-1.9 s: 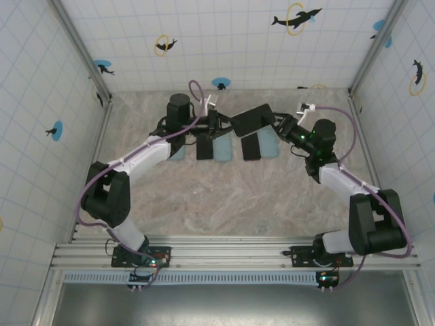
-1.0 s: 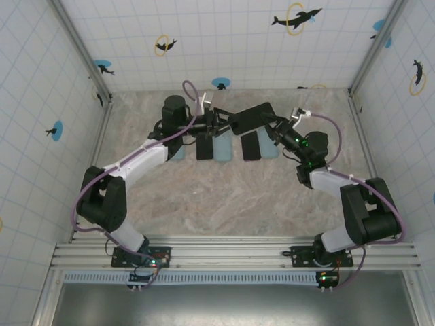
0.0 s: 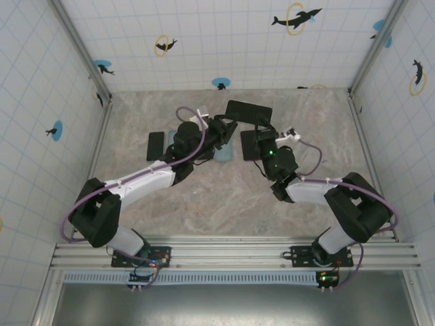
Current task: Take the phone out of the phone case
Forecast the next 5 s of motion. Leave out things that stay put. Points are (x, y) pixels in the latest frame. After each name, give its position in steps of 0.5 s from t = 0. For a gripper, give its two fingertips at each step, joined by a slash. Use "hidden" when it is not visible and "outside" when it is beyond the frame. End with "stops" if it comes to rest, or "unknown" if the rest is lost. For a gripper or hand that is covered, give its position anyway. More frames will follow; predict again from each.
black smartphone: (249, 113) (247, 111) (245, 108) (247, 111) (244, 108) (241, 105) stops
clear phone case with white ring: (249, 113) (247, 111) (245, 108) (247, 111) (244, 108) (241, 105) stops
robot's left gripper: (237, 123)/(239, 115) (241, 116)/(241, 109) (243, 110)/(243, 107) (244, 111)/(244, 109) (240, 104)/(240, 103) (239, 106)/(240, 105) (239, 104)/(239, 103) stops
robot's right gripper: (259, 115)/(259, 116) (257, 113)/(256, 114) (255, 110)/(255, 111) (248, 113)/(249, 117) (256, 117)/(258, 123) (255, 120)/(255, 123) (253, 122)/(253, 123) (253, 122)/(253, 123) (254, 122)/(254, 122) stops

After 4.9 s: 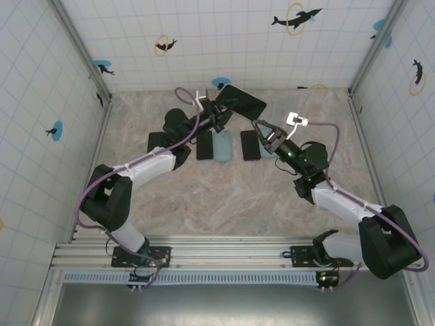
black smartphone: (241, 103) (240, 98) (241, 97) (240, 97) (239, 97) (238, 96) (236, 96) (236, 98) (235, 109) (231, 121) (224, 133)
clear phone case with white ring: (241, 103) (240, 98) (241, 97) (240, 97) (239, 97) (238, 97) (236, 97) (236, 98) (235, 109) (231, 120) (224, 132)
robot's left gripper: (238, 102)/(238, 100) (238, 97)/(237, 95) (239, 96)/(238, 95) (238, 96)/(238, 95) (238, 96)/(237, 95) (237, 97)/(236, 95) (235, 96)/(235, 94) (235, 98)/(235, 96) (235, 104)/(236, 103) (226, 119)/(226, 120) (220, 132)/(221, 134)
robot's right gripper: (254, 121)/(255, 120) (258, 120)/(259, 120) (254, 121)/(255, 121) (253, 118)/(253, 117) (253, 117)/(253, 116) (252, 118)/(252, 118) (251, 116)/(252, 117) (250, 118)/(251, 120) (255, 123)/(258, 124) (256, 141)/(260, 134) (240, 158)/(240, 151)

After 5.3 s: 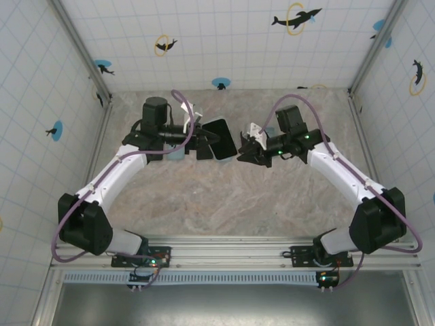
black smartphone: (220, 139) (220, 141) (219, 141) (219, 141) (218, 137) (220, 138) (225, 149) (222, 144) stops
clear phone case with white ring: (220, 139) (220, 141) (219, 141) (219, 141) (219, 136) (221, 137) (226, 147) (223, 142) stops
robot's left gripper: (219, 137)/(219, 139) (219, 140)/(219, 141) (219, 140)/(219, 142) (219, 139)/(219, 141) (220, 136)/(220, 138) (220, 134)/(220, 136) (227, 150)/(226, 151) (221, 140)/(221, 141) stops
robot's right gripper: (238, 159)/(238, 153) (235, 159)/(235, 155) (235, 161)/(235, 157) (234, 160)/(234, 157) (235, 152)/(235, 149) (234, 148)/(234, 146) (231, 130)/(233, 124) (243, 161)/(245, 149) (237, 166)/(237, 160) stops

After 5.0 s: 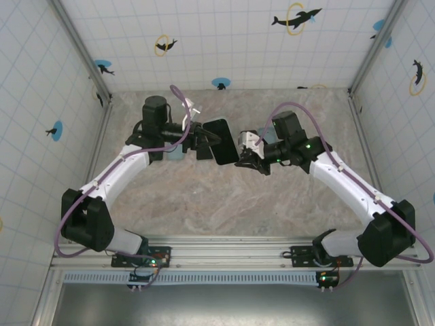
black smartphone: (221, 142) (223, 141) (223, 138) (225, 139) (227, 143) (230, 139) (231, 132) (232, 128) (232, 131) (242, 122) (248, 117)
clear phone case with white ring: (222, 141) (224, 140) (224, 137) (226, 138) (228, 142) (230, 138) (231, 132) (232, 128) (232, 132) (242, 123) (248, 118)
robot's left gripper: (222, 140)/(221, 142) (224, 141)/(224, 142) (225, 137)/(225, 139) (226, 138)/(226, 139) (230, 143)/(229, 144) (231, 134)/(231, 135) (230, 125)/(230, 125) (231, 124)/(231, 123) (232, 127)/(232, 120) (231, 139)/(233, 130) (236, 145)/(238, 136)
robot's right gripper: (235, 164)/(235, 160) (236, 153)/(236, 151) (235, 156)/(236, 149) (235, 157)/(237, 151) (234, 153)/(236, 147) (238, 149)/(240, 145) (243, 137)/(244, 136) (242, 136)/(242, 136) (242, 141)/(242, 141) (251, 130)/(251, 130) (255, 127)/(255, 127)

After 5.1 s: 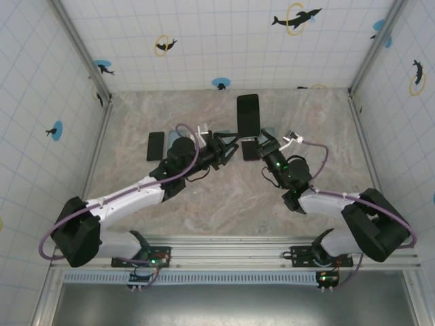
black smartphone: (248, 116) (248, 116) (248, 116) (249, 118) (248, 119) (248, 118) (266, 124) (282, 133) (286, 138) (289, 138) (292, 137)
clear phone case with white ring: (248, 117) (248, 117) (248, 119) (249, 121) (252, 123) (272, 121) (297, 122) (311, 131) (317, 136) stops
robot's left gripper: (238, 145)/(239, 136) (245, 142)/(245, 134) (245, 139)/(246, 132) (245, 135)/(245, 129) (247, 129)/(247, 128) (243, 127)/(243, 126) (262, 131)/(263, 130) (282, 142)/(283, 141) (286, 146)/(287, 146) (289, 147)/(290, 146) (292, 145)/(293, 144)
robot's right gripper: (255, 127)/(255, 127) (255, 127)/(255, 127) (255, 127)/(255, 127) (254, 129)/(254, 130) (255, 133)/(255, 134) (272, 130)/(272, 131) (297, 130)/(298, 131) (315, 138)/(316, 139) (320, 142)/(321, 143) stops

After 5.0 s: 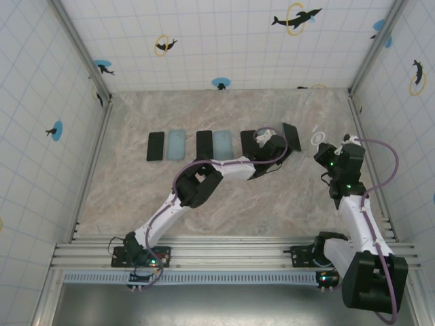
clear phone case with white ring: (318, 138) (317, 139) (317, 140) (319, 142) (315, 142) (311, 140) stops
robot's left gripper: (292, 145)/(293, 144) (294, 147)/(296, 144) (291, 154)/(297, 148) (287, 157)/(294, 149) (284, 159)/(292, 152) (288, 147)/(297, 140) (280, 149)/(291, 142) (275, 147)/(287, 138) (264, 146)/(280, 136) (238, 137)/(258, 133) (186, 146)/(207, 147)
robot's right gripper: (320, 144)/(322, 145) (320, 144)/(321, 145) (320, 146)/(321, 147) (321, 147)/(322, 148) (318, 151)/(319, 152) (315, 143)/(316, 144) (314, 141)/(315, 143) (314, 140)/(318, 145) (316, 143)/(323, 149) (307, 134)/(318, 139) (283, 154)/(303, 152)

